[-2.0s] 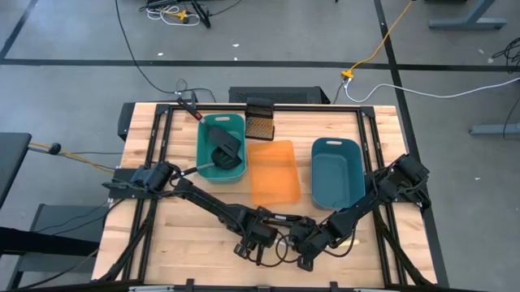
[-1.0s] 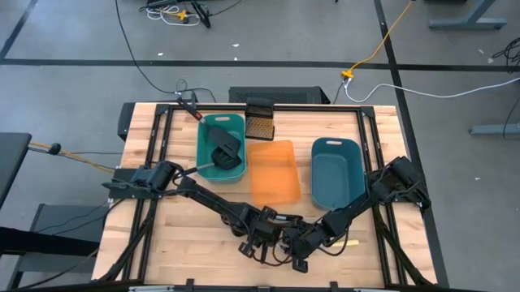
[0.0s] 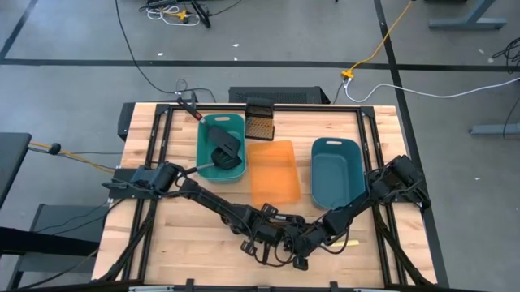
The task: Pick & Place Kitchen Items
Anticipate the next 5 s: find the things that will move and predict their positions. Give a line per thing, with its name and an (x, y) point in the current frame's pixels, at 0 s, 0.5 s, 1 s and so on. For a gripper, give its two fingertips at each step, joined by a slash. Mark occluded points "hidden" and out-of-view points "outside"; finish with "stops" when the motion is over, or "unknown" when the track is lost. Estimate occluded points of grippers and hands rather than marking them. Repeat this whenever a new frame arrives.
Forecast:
robot's right gripper: (283, 251)/(284, 247) (282, 252)/(282, 243) (282, 245)/(284, 236) (283, 245)/(284, 236) (285, 248)/(286, 239) (285, 244)/(286, 239) (286, 243)/(286, 243) (286, 242)/(286, 242) stops

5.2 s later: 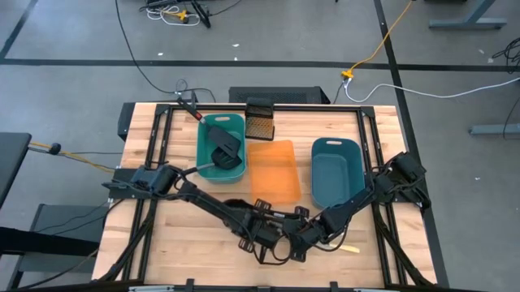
silver table knife: (283, 228) (286, 218) (289, 208) (297, 190) (311, 161) (321, 137) (318, 139) (321, 153) (324, 167) (322, 175) (320, 176)
robot's left gripper: (262, 224)/(261, 225) (259, 220)/(258, 221) (260, 203)/(260, 204) (268, 182)/(267, 183) (288, 136)/(287, 137) (299, 118)/(298, 119) (309, 125)/(308, 126) (312, 134)/(311, 134) (313, 145)/(312, 146) (311, 152)/(310, 152) (314, 157)/(313, 158)
robot's right gripper: (285, 238)/(285, 236) (285, 237)/(285, 231) (301, 244)/(301, 243) (307, 261)/(307, 261) (323, 280)/(323, 279) (337, 273)/(337, 272) stops

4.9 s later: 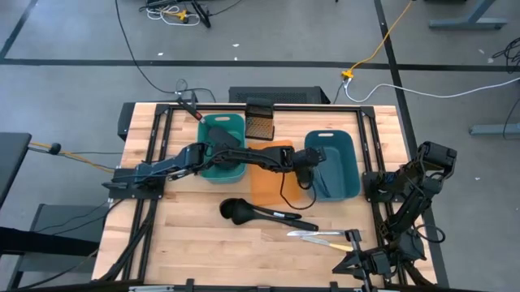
silver table knife: (321, 176) (317, 178) (314, 180) (310, 182) (310, 182) (310, 181) (309, 179) stops
blue plastic bin: (332, 165) (328, 168) (324, 170) (319, 173) (319, 173) (319, 172) (326, 173) stops
robot's left gripper: (314, 155)/(313, 156) (315, 161)/(314, 161) (315, 161)/(314, 161) (313, 160)/(312, 160) (313, 159)/(311, 159) (315, 157)/(312, 157) (320, 148)/(317, 148) (300, 131)/(297, 132) (244, 121)/(244, 121) (200, 115)/(200, 115) (210, 149)/(210, 149)
robot's right gripper: (336, 274)/(336, 273) (335, 274)/(335, 273) (335, 274)/(335, 274) (333, 273)/(333, 272) (333, 273)/(332, 272) (333, 273)/(332, 272) (333, 273)/(333, 272) (334, 273)/(333, 272) (332, 267)/(331, 267) (329, 266)/(329, 265) (327, 265)/(327, 264)

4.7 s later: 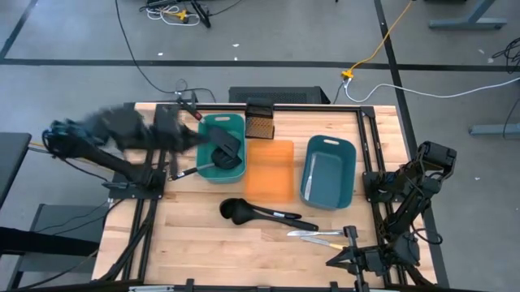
robot's left gripper: (210, 136)/(210, 136) (198, 150)/(198, 150) (203, 157)/(203, 158) (203, 165)/(203, 165) (203, 171)/(203, 171) stops
robot's right gripper: (328, 265)/(328, 265) (324, 261)/(324, 260) (298, 240)/(298, 240) (294, 223)/(294, 223) (277, 230)/(278, 219) (276, 230)/(278, 220) (283, 232)/(285, 223) (281, 228)/(283, 220) (279, 235)/(280, 227) (279, 224)/(281, 216) (281, 226)/(284, 218)

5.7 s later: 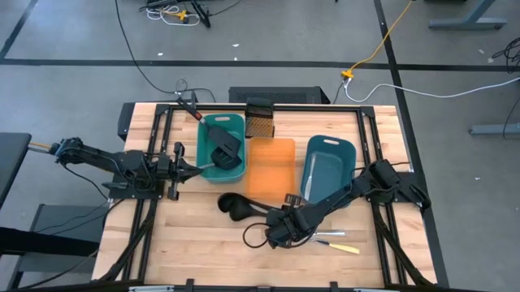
black ladle: (265, 215) (265, 216) (265, 209) (266, 200) (266, 189) (269, 154) (289, 123) (300, 135) (294, 141) (283, 149) (281, 150)
robot's right gripper: (279, 223)/(281, 215) (279, 224)/(282, 217) (279, 225)/(281, 220) (283, 222)/(285, 216) (287, 201)/(289, 195) (293, 159)/(295, 153) (318, 133)/(320, 127) (323, 146)/(323, 140) (313, 149)/(312, 143) (297, 142)/(295, 137) (292, 142)/(289, 138)

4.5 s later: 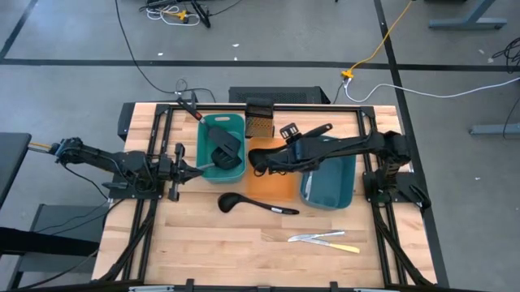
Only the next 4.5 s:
black ladle: (283, 148) (281, 150) (281, 152) (280, 155) (279, 158) stops
robot's right gripper: (298, 141)/(296, 137) (292, 143)/(289, 139) (296, 144)/(293, 140) (293, 148)/(289, 144) (293, 154)/(289, 150) (297, 151)/(289, 142) (289, 140)/(287, 129) (313, 130)/(313, 129) (329, 150)/(329, 150) (333, 156)/(333, 156)

